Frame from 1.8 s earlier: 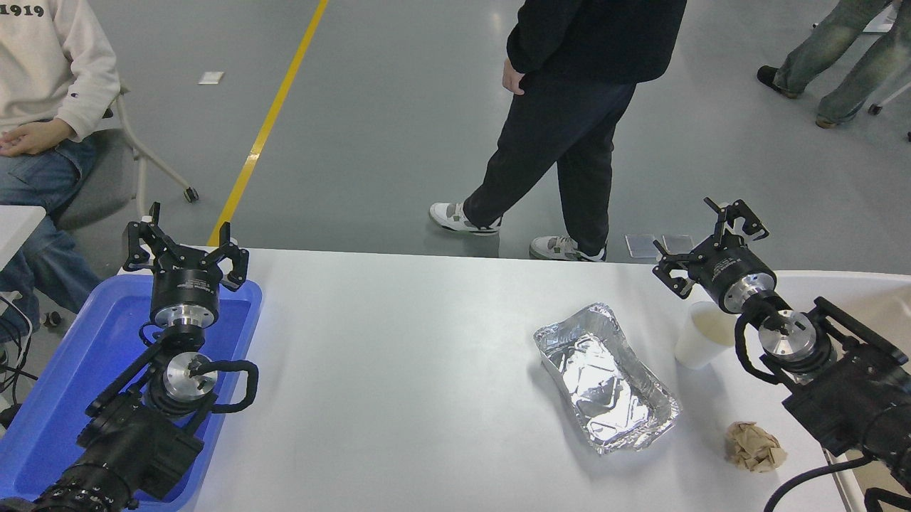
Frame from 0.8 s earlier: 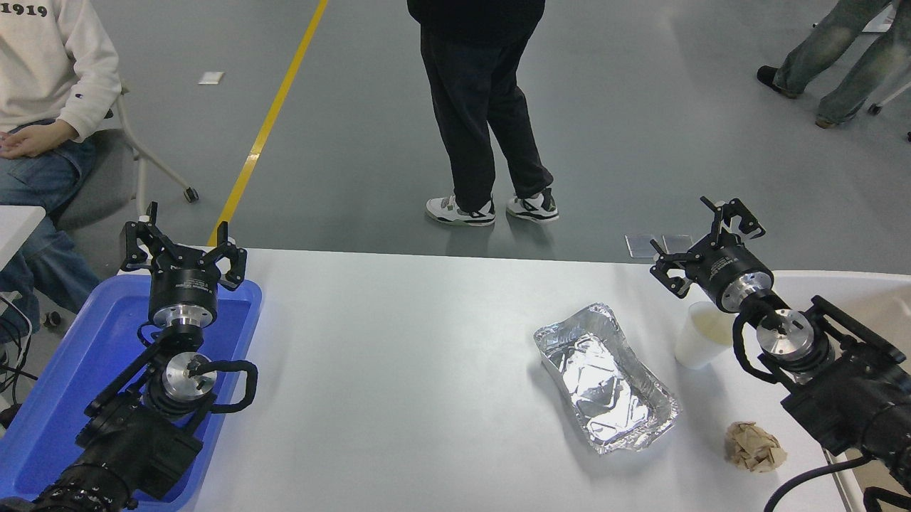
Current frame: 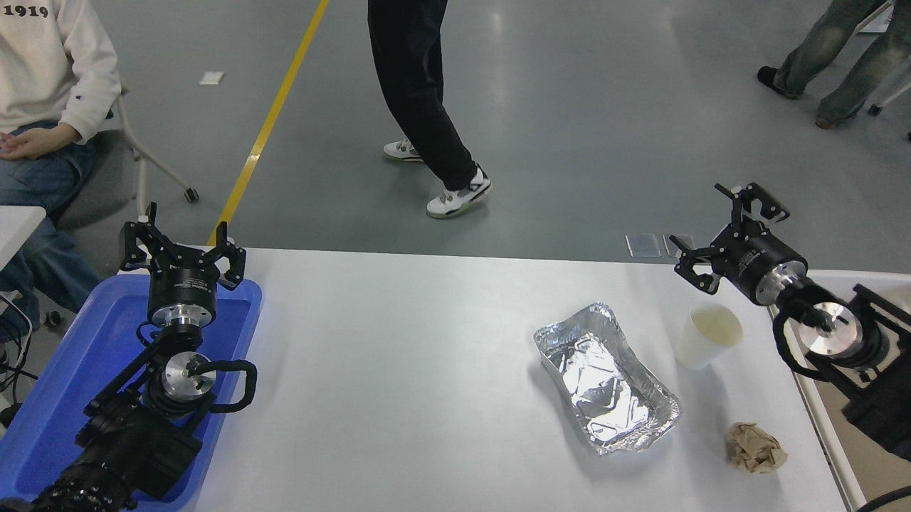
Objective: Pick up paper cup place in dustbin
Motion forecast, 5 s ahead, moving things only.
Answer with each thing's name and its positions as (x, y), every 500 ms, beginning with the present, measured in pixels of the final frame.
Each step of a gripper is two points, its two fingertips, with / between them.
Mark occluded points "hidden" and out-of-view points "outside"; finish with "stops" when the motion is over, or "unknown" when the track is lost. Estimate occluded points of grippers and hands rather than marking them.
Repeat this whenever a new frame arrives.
robot's right gripper: (714, 188)/(674, 237) (722, 178)/(703, 240) (713, 220)/(739, 273) (694, 261)/(754, 283) (711, 279)/(787, 281) (731, 287)/(811, 281) (757, 242)/(832, 233) (755, 254)/(822, 246) (736, 285)/(797, 279) (726, 304)/(784, 298) (716, 315)/(774, 310)

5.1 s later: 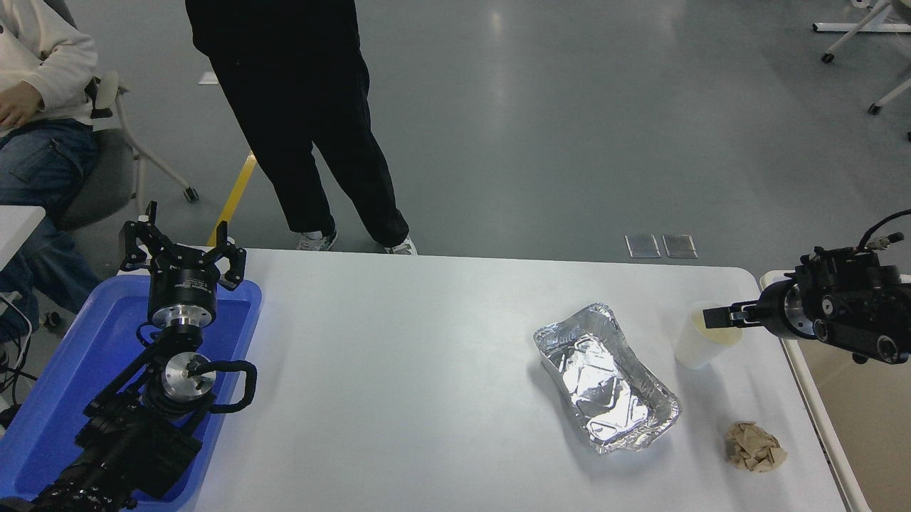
white paper cup: (707, 334) (707, 334) (706, 334) (708, 330) (727, 301) (750, 250) (786, 198) (902, 127) hidden hidden hidden
robot's right gripper: (715, 318)/(772, 313) (710, 326)/(766, 320) (717, 331)/(740, 328) (730, 331)/(730, 331) (747, 300)/(747, 300) (776, 247)/(776, 247) (815, 194)/(815, 194) outside outside outside outside

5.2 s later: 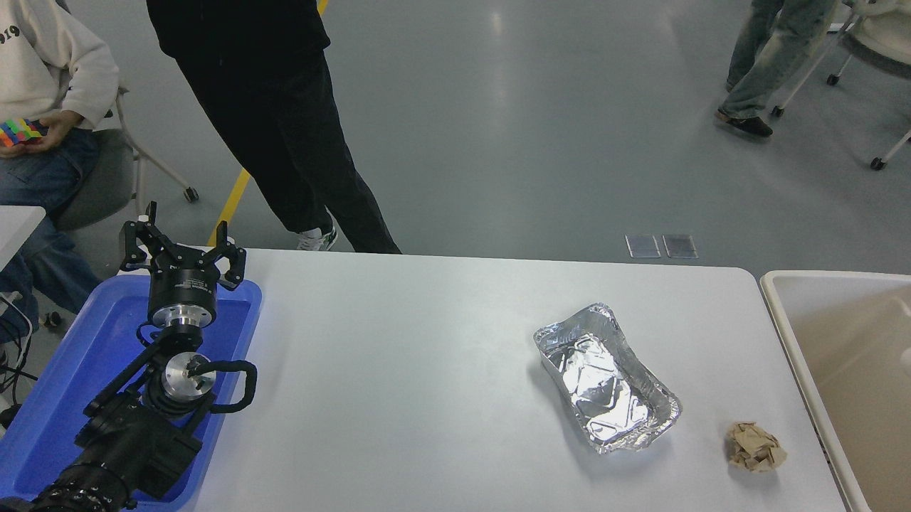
robot's right gripper: outside outside (866, 329)/(863, 385) (814, 257)/(826, 312) (785, 244)/(817, 293) (798, 253)/(841, 296) (851, 238)/(897, 283) (878, 217)/outside (877, 196)/outside (875, 110)/(900, 169) (867, 105)/(890, 166)

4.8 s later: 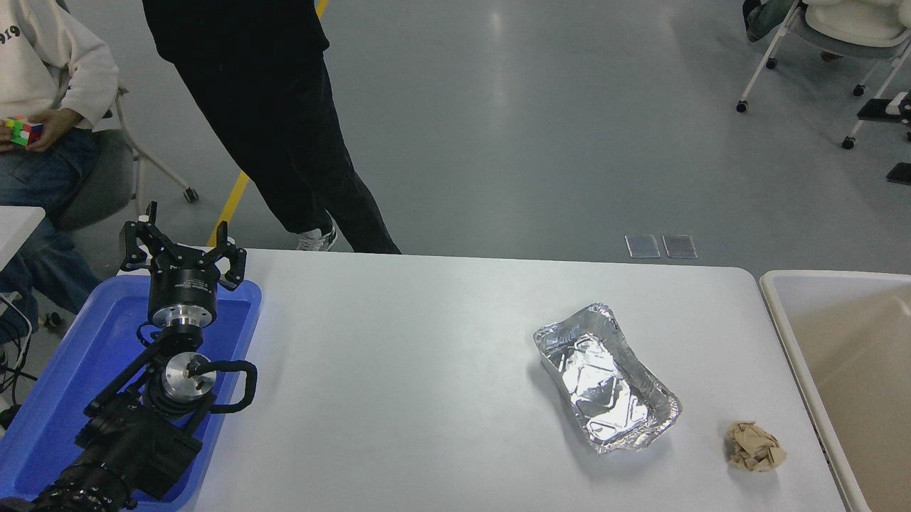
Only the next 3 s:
robot's right gripper: (865, 114)/(890, 173) (863, 86)/(889, 147) (763, 115)/(813, 156) (708, 156)/(778, 173) (679, 188)/(760, 193) (669, 229)/(755, 226) (627, 295)/(713, 284)

